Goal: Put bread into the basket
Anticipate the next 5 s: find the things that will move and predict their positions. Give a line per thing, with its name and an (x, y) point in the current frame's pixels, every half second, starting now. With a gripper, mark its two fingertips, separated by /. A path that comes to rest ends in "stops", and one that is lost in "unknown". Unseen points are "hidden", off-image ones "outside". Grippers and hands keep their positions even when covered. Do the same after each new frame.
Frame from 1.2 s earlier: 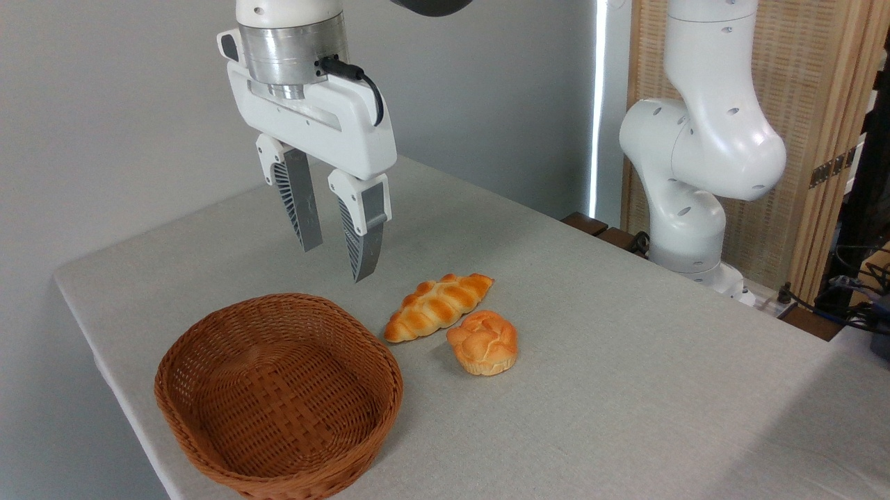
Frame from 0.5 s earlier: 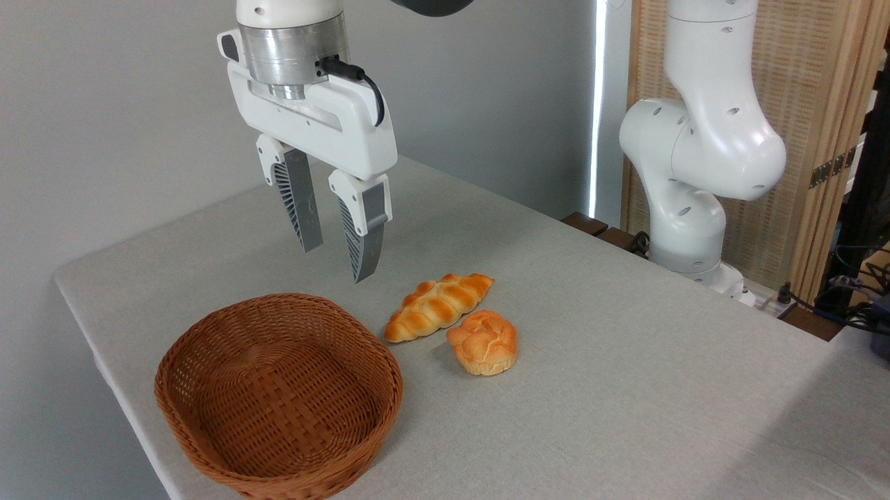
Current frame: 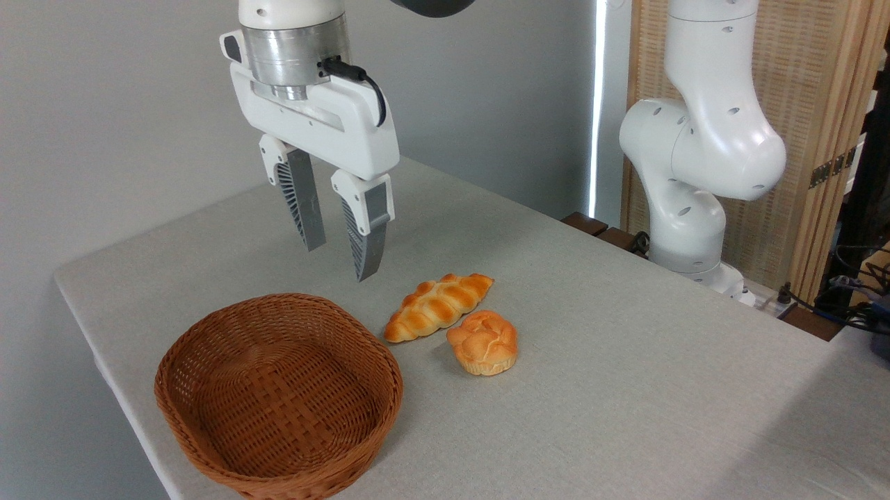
round knotted bread roll: (484, 343) (484, 343) (484, 343) (484, 343) (484, 343) (485, 343) (487, 343) (487, 343) (487, 343) (488, 343) (460, 301)
robot gripper: (317, 247)/(367, 278) (392, 240)/(438, 271) (429, 268)/(469, 304) (466, 296)/(499, 337) (473, 308)/(506, 350) (474, 314)/(506, 354) (481, 318)/(510, 361) (482, 322)/(508, 358) (484, 324)/(507, 354) (485, 326)/(506, 351) (462, 282)/(481, 307)

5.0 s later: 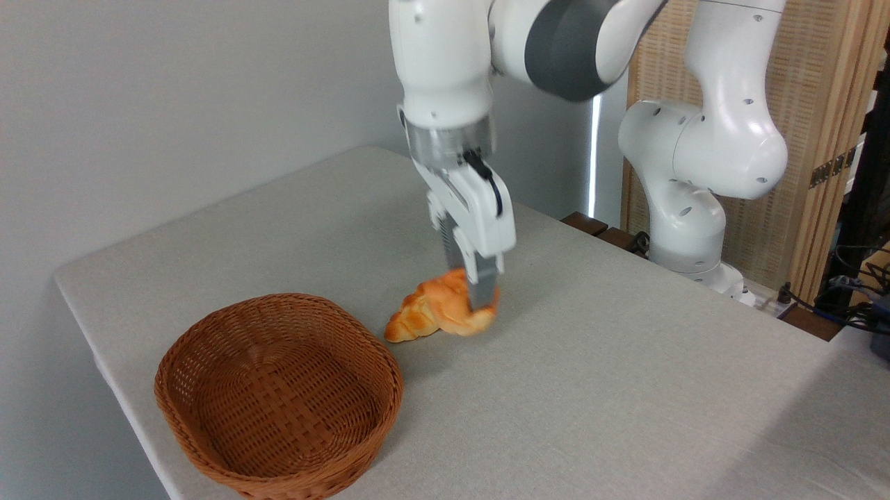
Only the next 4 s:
round knotted bread roll: (460, 301) (321, 285) (266, 310) (248, 347) (259, 367) stops
robot gripper: (462, 282)/(481, 307) (321, 268)/(346, 294) (265, 292)/(289, 321) (246, 289)/(275, 326) (239, 285)/(275, 330) (290, 260)/(333, 300) (326, 242)/(374, 275) stops

